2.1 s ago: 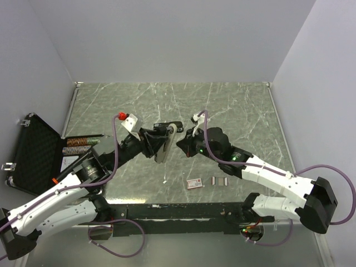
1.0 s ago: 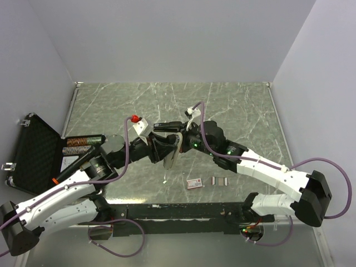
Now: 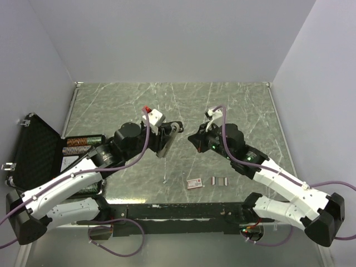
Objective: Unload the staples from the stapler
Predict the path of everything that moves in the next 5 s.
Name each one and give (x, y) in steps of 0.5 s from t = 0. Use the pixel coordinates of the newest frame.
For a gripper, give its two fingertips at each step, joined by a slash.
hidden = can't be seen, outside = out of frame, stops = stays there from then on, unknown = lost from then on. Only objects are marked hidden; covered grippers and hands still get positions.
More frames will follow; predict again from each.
silver stapler: (168, 140) (141, 125) (138, 138) stops
robot's left gripper: (165, 132)/(170, 136) (136, 116)/(141, 117) (136, 130)/(141, 131) (138, 134)/(143, 134) (140, 133)/(145, 133) (140, 132)/(145, 132) (134, 130)/(151, 131) (144, 110)/(160, 117) (164, 112)/(174, 124) (173, 121)/(179, 135) (174, 123)/(180, 137)
robot's right gripper: (188, 137)/(188, 137) (186, 144)/(186, 144) (184, 148)/(184, 148) (184, 150)/(184, 150) (184, 151)/(184, 151) (182, 152)/(186, 150) (182, 153)/(187, 150) (186, 153)/(193, 149) (197, 155)/(206, 149) (198, 159)/(208, 153) (196, 161)/(205, 154)

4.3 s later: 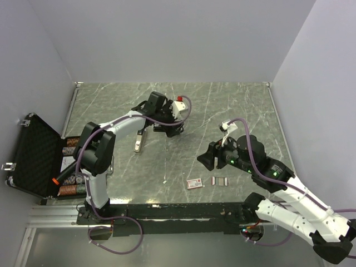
black stapler: (168, 127) (168, 128) (168, 129) (169, 130) (177, 138) (183, 146) (177, 156) (175, 159) (174, 161) (174, 162) (171, 165)
robot's left gripper: (173, 119)/(179, 134) (173, 123)/(179, 138) (173, 123)/(178, 134) (173, 125)/(175, 129) (178, 128)/(180, 132) (185, 143)/(186, 148) (180, 152)/(180, 158) (178, 156)/(177, 161) (178, 156)/(177, 162) stops
robot's right gripper: (198, 157)/(207, 151) (197, 160)/(206, 154) (195, 162)/(204, 156) (195, 162)/(203, 157) (196, 156)/(204, 150) (197, 152)/(202, 146) (194, 154)/(199, 145) (184, 157)/(188, 147) (183, 160)/(187, 150) (182, 159)/(184, 153) (183, 161)/(183, 160)

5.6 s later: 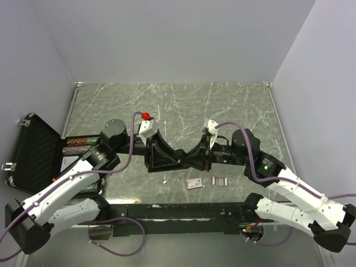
black stapler: (167, 162) (165, 162) (164, 159) (162, 154) (160, 143) (160, 142) (162, 144) (160, 145) (158, 147) (155, 149) (154, 152)
robot's left gripper: (177, 155)/(177, 161) (175, 153)/(175, 158) (169, 138)/(170, 144) (166, 134)/(168, 140) (160, 119)/(163, 124) (161, 119)/(164, 123) (162, 122)/(165, 126) (163, 121)/(166, 125) (160, 122)/(164, 124) (159, 124)/(164, 125) (160, 127)/(165, 128)
robot's right gripper: (181, 161)/(181, 159) (179, 165)/(180, 163) (180, 181)/(181, 179) (178, 178)/(179, 176) (171, 179)/(171, 179) (171, 177)/(171, 177) (178, 160)/(178, 160) (172, 151)/(172, 151) (165, 156)/(165, 156) (155, 165)/(155, 165) (152, 169)/(152, 169)

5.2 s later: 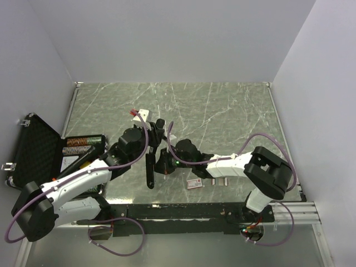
black stapler: (154, 154) (154, 154) (156, 147) (162, 132) (163, 131) (164, 134) (166, 134) (169, 138) (167, 139) (161, 137) (157, 138)
robot's left gripper: (159, 129)/(164, 130) (159, 129)/(164, 130) (159, 123)/(165, 125) (158, 120)/(163, 122) (159, 118)/(164, 120) (157, 120)/(162, 122) (160, 126)/(165, 128) (167, 133)/(171, 136) (168, 137)/(173, 139) (162, 131)/(167, 132) (155, 134)/(160, 134)
robot's right gripper: (151, 170)/(151, 170) (151, 171)/(151, 171) (158, 164)/(158, 164) (176, 155)/(176, 155) (175, 159)/(175, 159) (175, 153)/(175, 153) (178, 144)/(178, 144) (178, 134)/(178, 134) (183, 137)/(183, 137) (189, 150)/(189, 150) (189, 154)/(189, 154)

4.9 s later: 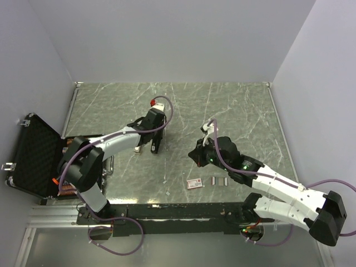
robot's left gripper: (155, 133)/(160, 133) (153, 134)/(159, 135) (149, 122)/(167, 124) (145, 117)/(164, 118) (136, 118)/(156, 119) (126, 124)/(146, 124) (122, 127)/(143, 126) stops
robot's right gripper: (189, 153)/(189, 153) (188, 156)/(189, 155) (185, 161)/(189, 159) (178, 176)/(181, 172) (167, 191)/(173, 183) (161, 195)/(169, 186) (162, 196)/(169, 187) (164, 197)/(169, 190) (164, 195)/(168, 190) (165, 194)/(168, 191) (167, 193)/(168, 191)

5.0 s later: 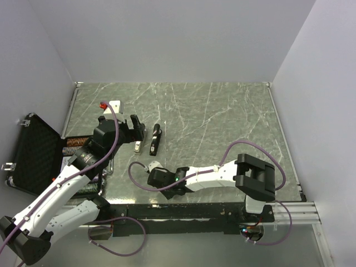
robot's left gripper: (122, 127)/(143, 126) (122, 126)/(143, 126) (122, 126)/(143, 126) (125, 128)/(145, 128) (128, 130)/(148, 131) (129, 130)/(149, 131) (129, 130)/(149, 131) (129, 130)/(149, 132) (129, 130)/(149, 132) (129, 130)/(148, 131) (121, 129)/(141, 128)
robot's right gripper: (167, 192)/(168, 191) (172, 185)/(173, 184) (204, 174)/(205, 173) (214, 173)/(216, 173) (218, 175)/(220, 176) (222, 177)/(223, 178) (221, 178)/(223, 179) (219, 177)/(222, 178) (219, 177)/(223, 178) (205, 167)/(211, 167) (175, 172)/(183, 169)

